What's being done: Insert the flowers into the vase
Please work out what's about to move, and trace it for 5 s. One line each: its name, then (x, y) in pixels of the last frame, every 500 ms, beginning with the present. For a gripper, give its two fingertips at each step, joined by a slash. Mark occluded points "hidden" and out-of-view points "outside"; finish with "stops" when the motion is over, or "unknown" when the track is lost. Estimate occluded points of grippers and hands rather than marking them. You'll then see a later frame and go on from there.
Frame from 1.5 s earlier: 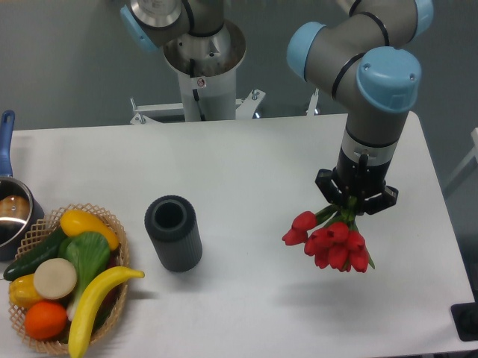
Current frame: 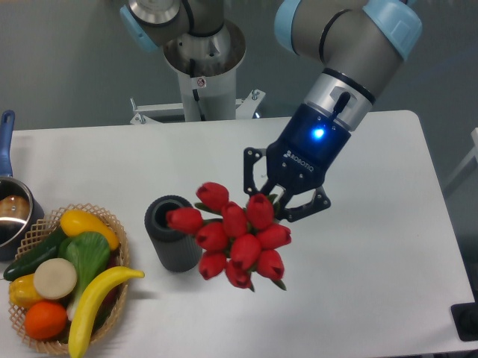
red tulip bouquet: (233, 235) (201, 204) (177, 173) (159, 146) (145, 134) (113, 122) (75, 105) (98, 106) (146, 123) (151, 136) (151, 148)
gripper: (250, 233)/(250, 233) (215, 216)/(215, 216) (193, 190)/(193, 190) (170, 169)/(170, 169) (161, 160)/(161, 160) (126, 150)/(126, 150) (91, 138)/(91, 138) (116, 133)/(116, 133) (162, 145)/(162, 145) (160, 157)/(160, 157) (159, 164)/(159, 164)

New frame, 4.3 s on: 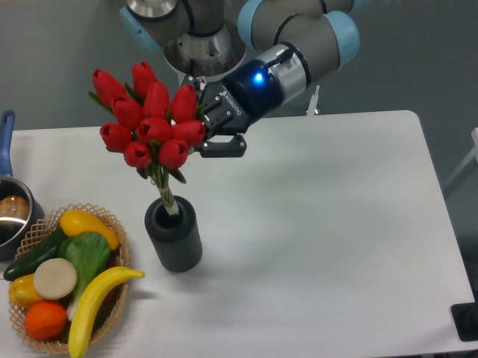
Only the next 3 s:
red tulip bouquet: (151, 131) (151, 143) (151, 157) (153, 180) (157, 197) (164, 193) (161, 187)
gripper: (161, 152)/(161, 152) (160, 160)/(160, 160) (159, 171)/(158, 170) (166, 192)/(160, 184) (182, 212)/(159, 184) (213, 215)/(178, 179) (288, 189)/(246, 169)

